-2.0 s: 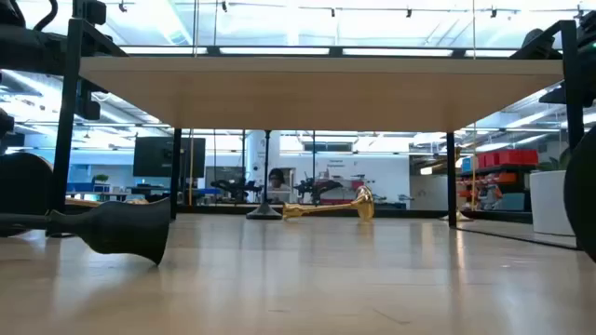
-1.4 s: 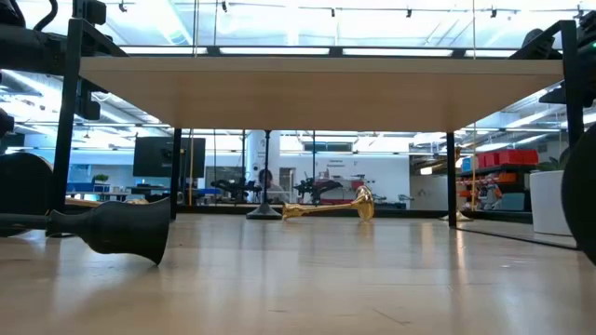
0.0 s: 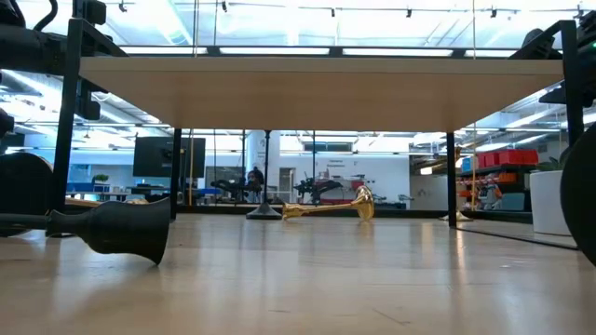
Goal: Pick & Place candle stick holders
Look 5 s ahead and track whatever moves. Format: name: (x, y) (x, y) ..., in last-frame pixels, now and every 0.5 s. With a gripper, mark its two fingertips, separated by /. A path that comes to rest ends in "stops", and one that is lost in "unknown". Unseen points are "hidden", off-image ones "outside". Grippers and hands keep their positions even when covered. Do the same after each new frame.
robot's left gripper: (136, 71)/(137, 61) (142, 61)/(144, 52) (155, 55)/(156, 46) (156, 58)/(157, 49) (158, 64)/(159, 55) (158, 66)/(159, 57) (158, 69)/(159, 60) (159, 73)/(160, 65) stops
robot's right gripper: (519, 69)/(546, 84) (511, 27)/(528, 48) (493, 67)/(522, 71) (479, 74)/(506, 79) (473, 77)/(498, 79) (476, 80)/(503, 83) (460, 114)/(485, 117) (454, 148)/(479, 149) (445, 160)/(470, 161) (449, 168)/(469, 168) (450, 169)/(465, 170)

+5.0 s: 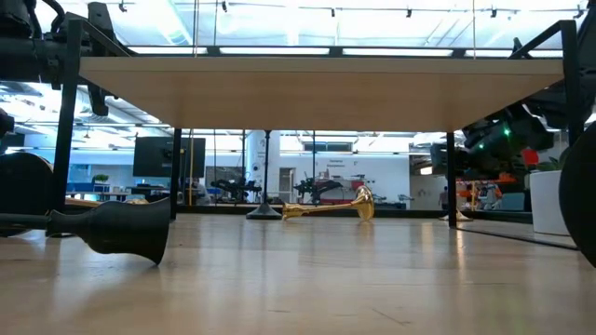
gold candlestick holder: (456, 184) (456, 184) (444, 184) (444, 184) (444, 184) (444, 184) (439, 167) (432, 146) hidden hidden (408, 60)
robot's right gripper: (450, 169)/(465, 170) (452, 168)/(458, 169) (453, 172)/(454, 172) (434, 174)/(447, 176) (436, 168)/(458, 169) (432, 164)/(449, 166) (429, 183)/(430, 183) (421, 165)/(422, 165) (409, 104)/(410, 104) (389, 52)/(389, 53) (389, 40)/(389, 40)

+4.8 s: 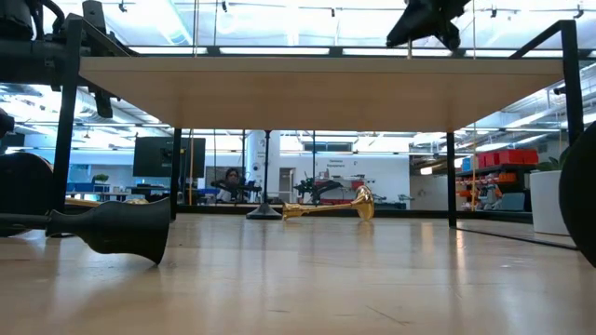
gold candlestick holder: (410, 61) (406, 57) (403, 52) (401, 51) (401, 53) (400, 54) (404, 52) stops
robot's right gripper: (386, 34)/(386, 34) (380, 57)/(380, 57) (376, 60)/(376, 60) (380, 63)/(381, 64) (387, 64)/(387, 64) (383, 75)/(386, 78) (386, 59)/(396, 70) (401, 40)/(408, 56) (441, 16)/(440, 45) outside/(496, 18) outside

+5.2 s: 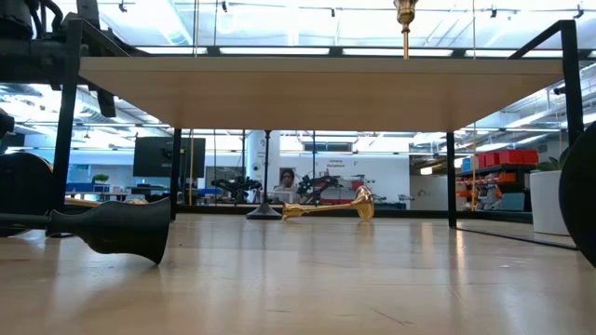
gold candlestick holder: (406, 51) (406, 51) (406, 51) (406, 51) (406, 51) (402, 51) (367, 41) stops
wooden shelf with black frame: (317, 116) (317, 116) (317, 116) (317, 116) (317, 116) (311, 116) (274, 114) (267, 113) stops
black candlestick holder: (583, 195) (583, 195) (583, 195) (582, 195) (582, 195) (585, 216) (575, 229) (585, 229) (574, 225) (550, 65) hidden
candlestick holder with round black underside: (21, 194) (21, 194) (21, 194) (21, 194) (21, 194) (18, 194) hidden (3, 195) (6, 195) (20, 195) (37, 195)
robot's left gripper: (163, 70)/(163, 61) (163, 66)/(162, 56) (162, 58)/(160, 48) (160, 45)/(156, 33) (159, 44)/(156, 33) (159, 42)/(156, 30) (159, 42)/(156, 31) (159, 42)/(156, 31) (159, 42)/(156, 31) (158, 38)/(153, 26) (144, 25)/(134, 12)

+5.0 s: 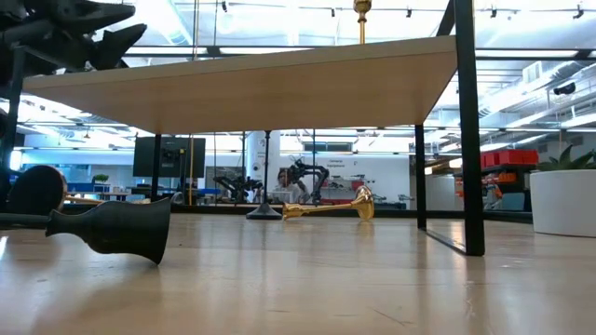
gold candlestick holder: (362, 40) (364, 40) (367, 40) (375, 39) (390, 38) (396, 38) stops
wooden shelf with black frame: (267, 113) (269, 113) (273, 113) (283, 112) (300, 112) (306, 112) stops
candlestick holder with round black underside: (37, 195) (30, 195) (36, 195) (46, 195) (49, 195) (55, 195) (64, 195) (73, 195) stops
robot's left gripper: (144, 25)/(134, 12) (126, 37)/(111, 26) (119, 30)/(103, 19) (121, 20)/(104, 7) (139, 6)/outside outside outside outside outside outside outside

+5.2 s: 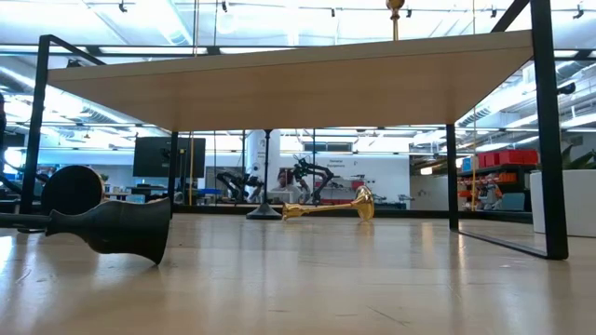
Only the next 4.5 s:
black candlestick holder: hidden hidden hidden hidden hidden hidden (208, 11) (203, 25) (206, 34) (206, 40)
robot's left gripper: outside outside outside outside outside outside outside (215, 14)/(215, 13) (212, 50)/(212, 49) (211, 64)/(211, 64)

